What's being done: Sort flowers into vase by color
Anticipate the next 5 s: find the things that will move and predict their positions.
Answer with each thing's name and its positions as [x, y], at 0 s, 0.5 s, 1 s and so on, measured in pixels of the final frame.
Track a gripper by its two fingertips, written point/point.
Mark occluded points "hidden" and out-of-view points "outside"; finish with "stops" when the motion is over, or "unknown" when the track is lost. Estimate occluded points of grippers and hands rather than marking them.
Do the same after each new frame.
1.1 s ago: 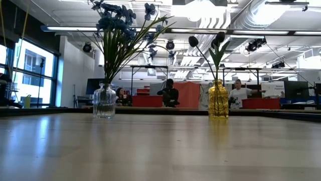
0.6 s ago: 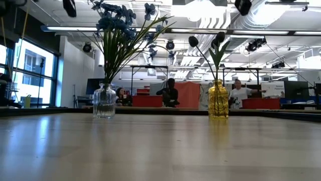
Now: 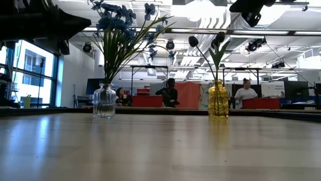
robot's left gripper: [92, 22]/[92, 22] [91, 35]/[91, 35] [91, 42]/[91, 42] [91, 42]/[91, 42] [91, 42]/[91, 42] [91, 42]/[91, 42] [80, 20]/[80, 20] [80, 18]/[80, 18] [80, 23]/[80, 23] [75, 36]/[75, 36] [75, 37]/[75, 37]
robot's right gripper: [232, 10]/[232, 10] [237, 22]/[237, 22] [250, 32]/[250, 32] [257, 38]/[257, 38] [259, 42]/[259, 42] [261, 46]/[261, 46] [262, 32]/[262, 32] [262, 37]/[262, 37] stops

